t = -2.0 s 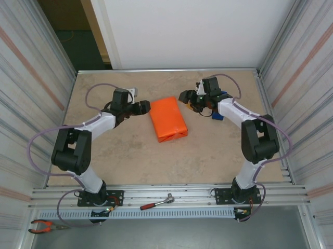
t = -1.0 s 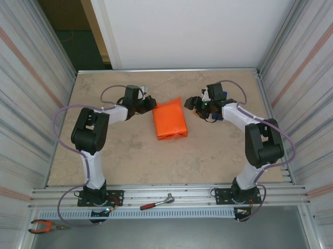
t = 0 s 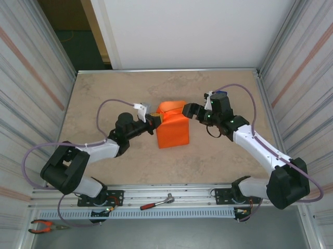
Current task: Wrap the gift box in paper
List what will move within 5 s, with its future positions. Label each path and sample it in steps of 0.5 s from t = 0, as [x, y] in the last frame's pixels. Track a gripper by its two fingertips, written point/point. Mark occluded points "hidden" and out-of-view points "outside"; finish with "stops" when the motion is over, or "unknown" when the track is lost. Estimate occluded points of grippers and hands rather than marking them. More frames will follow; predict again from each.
orange paper-wrapped gift box: [173, 125] [173, 128] stops
robot's left gripper: [163, 116]/[163, 116] [162, 120]/[163, 120] [157, 120]/[164, 126] [147, 123]/[161, 132] [153, 122]/[169, 131] [153, 118]/[168, 124] [156, 118]/[167, 123] [158, 117]/[167, 120] [165, 111]/[167, 112] [161, 105]/[173, 111] [141, 111]/[157, 115]
robot's right gripper: [184, 110]/[197, 114] [179, 114]/[194, 118] [178, 114]/[191, 117] [178, 115]/[190, 119] [178, 116]/[190, 119] [178, 115]/[191, 119] [180, 113]/[193, 115] [177, 119]/[187, 118] [185, 112]/[186, 112] [185, 113]/[185, 113] [188, 117]/[188, 117]

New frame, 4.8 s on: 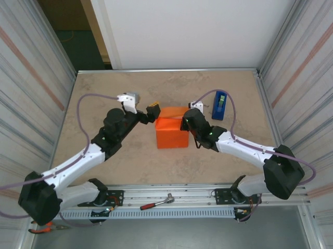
robot's left gripper: [141, 98]/[158, 103] [149, 122]/[160, 125] [160, 118]/[162, 118] [159, 115]/[164, 116] [161, 108]/[165, 110] [151, 113]/[163, 116] [152, 115]/[165, 118] [152, 117]/[165, 119] stops
robot's right gripper: [187, 116]/[187, 116] [189, 118]/[189, 118] [189, 118]/[189, 118] [189, 118]/[189, 118] [188, 117]/[188, 117] [187, 116]/[187, 116] [185, 117]/[191, 117] [184, 113]/[199, 114] [187, 120]/[188, 120] [185, 118]/[189, 118] [186, 116]/[186, 116]

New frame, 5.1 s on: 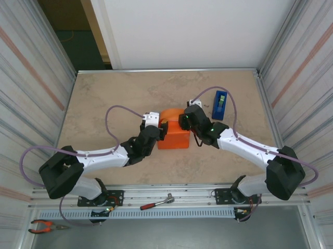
robot's left gripper: [153, 118]/[164, 120] [153, 118]/[163, 120] [154, 118]/[164, 121] [154, 118]/[164, 120] [154, 118]/[164, 120] [154, 118]/[164, 120] [154, 118]/[164, 120] [155, 119]/[164, 121] [154, 119]/[163, 121] [134, 111]/[145, 111] [144, 125]/[154, 127]
robot's right gripper: [182, 116]/[188, 116] [185, 105]/[204, 107] [202, 115]/[216, 124] [203, 124]/[203, 124] [196, 123]/[196, 123] [187, 120]/[187, 120] [187, 119]/[187, 119] [180, 121]/[180, 121] [178, 123]/[178, 123] stops

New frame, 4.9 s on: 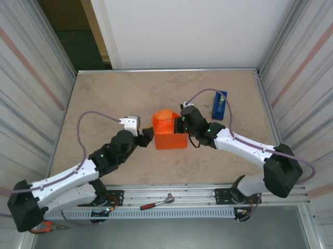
robot's left gripper: [140, 124]/[151, 126] [153, 127]/[154, 127] [154, 122]/[159, 123] [158, 118]/[159, 118] [156, 113]/[160, 114] [136, 111]/[136, 111] [147, 119]/[147, 119] [154, 119]/[154, 119] [155, 115]/[155, 115] [162, 121]/[162, 121] [166, 121]/[166, 121]

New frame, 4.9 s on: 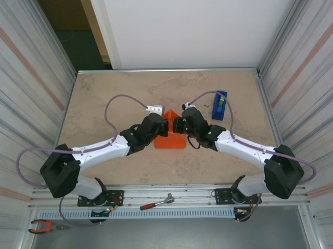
robot's left gripper: [165, 121]/[166, 121] [166, 121]/[166, 121] [166, 121]/[166, 121] [165, 120]/[171, 120] [167, 120]/[174, 121] stops
robot's right gripper: [175, 122]/[175, 122] [176, 123]/[176, 123] [179, 125]/[179, 125] [178, 125]/[178, 125] [178, 125]/[178, 125] [179, 125]/[179, 125] [178, 125]/[178, 125] [182, 123]/[182, 123] [182, 123]/[182, 123] [179, 127]/[179, 127] [179, 127]/[179, 127]

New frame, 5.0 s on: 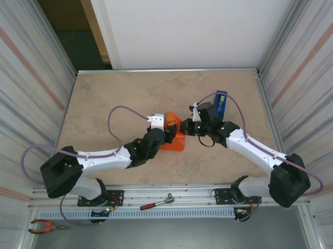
robot's right gripper: [179, 127]/[179, 127] [179, 127]/[179, 127] [179, 127]/[179, 127] [181, 127]/[181, 127] [189, 116]/[189, 116] [178, 111]/[178, 111] [168, 120]/[168, 120] [174, 121]/[174, 121] [176, 122]/[176, 122] [178, 124]/[178, 124] [178, 126]/[178, 126]

